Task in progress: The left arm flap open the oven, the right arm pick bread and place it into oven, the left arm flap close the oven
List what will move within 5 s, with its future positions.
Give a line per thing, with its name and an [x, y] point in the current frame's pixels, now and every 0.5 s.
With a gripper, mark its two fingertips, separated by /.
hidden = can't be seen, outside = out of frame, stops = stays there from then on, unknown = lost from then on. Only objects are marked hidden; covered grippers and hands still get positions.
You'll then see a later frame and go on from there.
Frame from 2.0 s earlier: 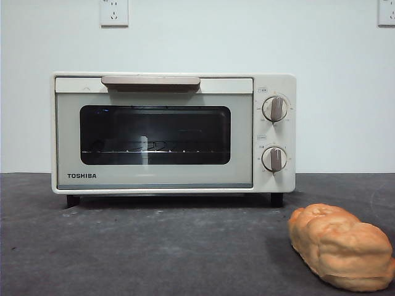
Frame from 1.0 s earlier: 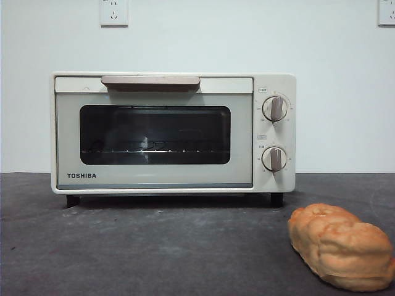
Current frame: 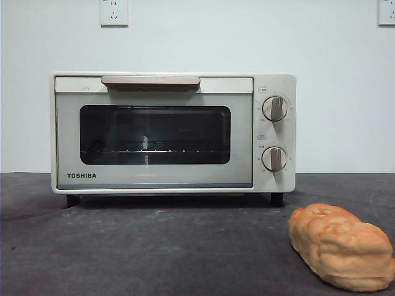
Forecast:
golden bread loaf: [341, 247] [341, 247] [341, 247] [341, 247] [341, 247] [337, 232] [343, 134] [346, 65] [348, 57] stops
left gripper: outside outside outside outside outside outside [68, 15]/[72, 9] [114, 47]/[118, 42] [133, 72]/[136, 67] [145, 78]/[149, 74] [153, 88]/[158, 83]
right gripper: outside outside [389, 35]/[394, 65] [316, 146]/[377, 172] [278, 240]/[347, 227] [292, 225]/[339, 208] [298, 130]/[350, 115] [304, 66]/[361, 46] [307, 59]/[364, 38] stops

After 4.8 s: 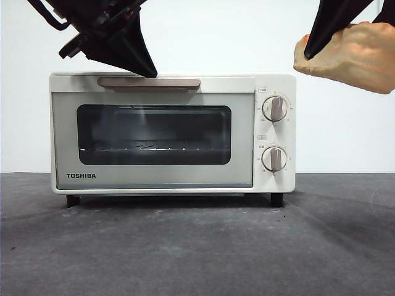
golden bread loaf: [348, 57] [348, 57] [347, 56] [282, 72] [220, 98] [190, 129] [193, 139] [191, 143] stops
oven door with glass window: [154, 133] [148, 139] [146, 193] [146, 200] [146, 203] stops
left gripper: [152, 78]/[157, 74] [154, 105]/[160, 100] [140, 129]/[148, 125] [64, 95]/[73, 90] [11, 70]/[20, 64] outside outside outside outside outside [6, 204]/[11, 199]
right gripper: [307, 59]/[364, 38] [307, 59]/[364, 38] [305, 57]/[362, 36] [247, 71]/[298, 57] [193, 95]/[236, 87] [170, 126]/[206, 123] [176, 129]/[212, 135] [180, 94]/[222, 104] [228, 23]/[273, 39] [277, 2]/[320, 15] [305, 0]/[347, 9]

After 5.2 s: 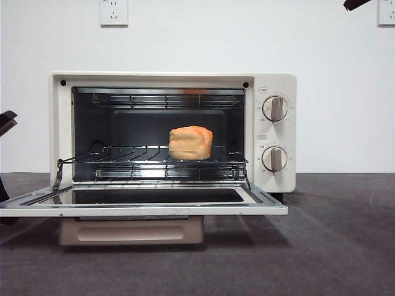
golden bread loaf: [191, 143] [191, 142] [191, 131] [191, 137] stops
oven door with glass window: [146, 203] [146, 200] [147, 152] [154, 133] stops
left gripper: [11, 224]/[18, 219] [23, 228]/[29, 221] [48, 185]/[52, 180] [60, 151]/[63, 146] [59, 118]/[61, 112] [38, 59]/[41, 54] outside outside outside outside outside
right gripper: [305, 0]/[347, 9] [304, 0]/[344, 7] [304, 0]/[344, 7] [304, 0]/[344, 7] [304, 0]/[344, 7] [296, 0]/[337, 7] [273, 0]/[313, 10] [259, 0]/[301, 9] [247, 0]/[288, 1] stops

